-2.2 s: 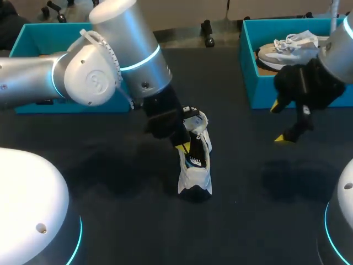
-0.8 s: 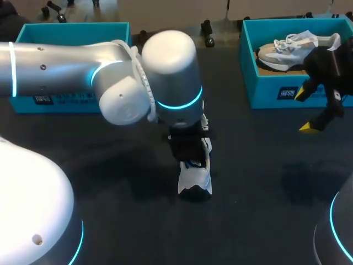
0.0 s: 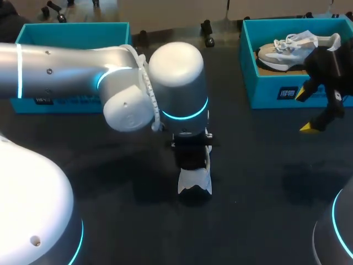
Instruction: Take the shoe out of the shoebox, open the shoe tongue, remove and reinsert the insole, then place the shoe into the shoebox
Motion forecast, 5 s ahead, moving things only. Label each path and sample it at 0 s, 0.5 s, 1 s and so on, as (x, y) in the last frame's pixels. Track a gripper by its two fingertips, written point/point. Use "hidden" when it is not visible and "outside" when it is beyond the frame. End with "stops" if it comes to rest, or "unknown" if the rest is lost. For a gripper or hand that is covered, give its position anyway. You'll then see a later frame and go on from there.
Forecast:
robot's left gripper: (196, 161)/(195, 161) (193, 171)/(192, 171) (198, 167)/(198, 167) (195, 177)/(194, 177) (198, 165)/(198, 165) (200, 155)/(199, 155) (197, 142)/(196, 142) (203, 141)/(185, 142) (204, 140)/(175, 138) (208, 129)/(179, 128) (205, 105)/(177, 106)

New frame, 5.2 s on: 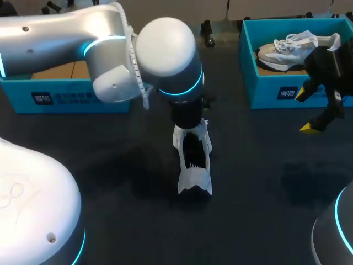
robot's left gripper: (203, 106)/(183, 107) (197, 117)/(188, 117) (195, 121)/(186, 121) (197, 133)/(189, 133) (195, 146)/(186, 146) (197, 148)/(188, 149) (204, 141)/(191, 151) (203, 133)/(183, 157) (199, 131)/(184, 157) (184, 135)/(183, 163) (189, 156)/(188, 180)

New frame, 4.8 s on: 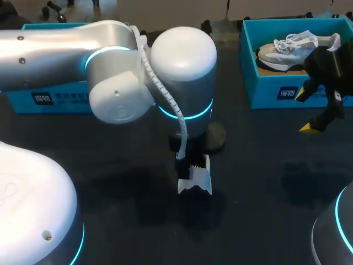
white sneaker: (194, 153) (194, 153) (194, 153) (194, 153) (191, 152) (187, 140) (187, 124) (189, 111) (184, 92) (174, 69) (151, 56)
robot's left gripper: (187, 148)/(185, 176) (193, 163)/(193, 184) (196, 169)/(198, 194) (195, 177)/(197, 199) (195, 190)/(195, 197) (193, 181)/(194, 186) (196, 163)/(197, 169) (195, 149)/(196, 155) (191, 137)/(191, 143) (169, 108)/(168, 113) (140, 91)/(139, 96)

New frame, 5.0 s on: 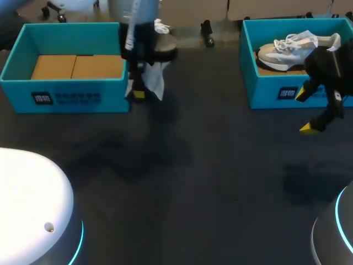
white sneaker: (151, 56) (120, 46) (90, 38) (62, 32) (40, 30) (30, 29) (26, 29) (36, 31) (49, 35) (56, 45) (57, 50)
robot's left gripper: (140, 91)/(139, 96) (110, 77)/(109, 81) (76, 66)/(75, 70) (52, 59)/(50, 63) (26, 57)/(24, 61) (14, 56)/(13, 60) (15, 55)/(14, 59) (15, 54)/(11, 57) (12, 51)/(6, 53) (12, 49)/(5, 49) (10, 49)/(4, 48)

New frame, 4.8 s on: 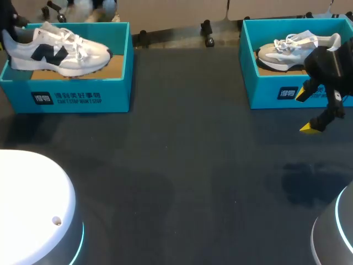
white sneaker: (57, 53) (56, 46) (63, 51) (67, 62) (72, 73) (73, 80) stops
robot's left gripper: (11, 49)/(4, 48) (10, 45)/(4, 45) (20, 54)/(14, 53) (25, 66)/(19, 65) (31, 78)/(25, 78) (34, 86)/(29, 86) (42, 87)/(24, 84) (42, 71)/(17, 70) (33, 52)/(8, 53) (19, 51)/outside (13, 61)/outside
robot's right gripper: (304, 131)/(299, 103) (304, 131)/(299, 103) (304, 131)/(299, 103) (304, 131)/(299, 103) (304, 131)/(299, 103) (304, 131)/(299, 103) (304, 131)/(299, 103) (304, 131)/(299, 103) (307, 127)/(306, 99) (334, 101)/(338, 77) (343, 74)/outside

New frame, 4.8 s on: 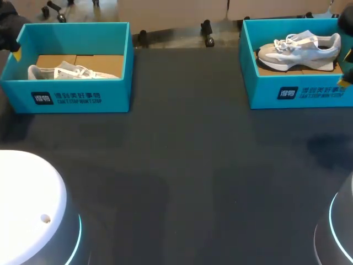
robot's left gripper: (17, 60)/outside (7, 66)/outside (8, 70)/outside (11, 74)/outside (0, 86)/outside outside stops
robot's right gripper: (341, 85)/(348, 63) (340, 58)/outside (340, 60)/outside (348, 54)/outside (352, 43)/outside (345, 34)/outside (345, 33)/outside (343, 32)/outside (342, 29)/outside (339, 31)/(352, 30) (334, 36)/(346, 35)

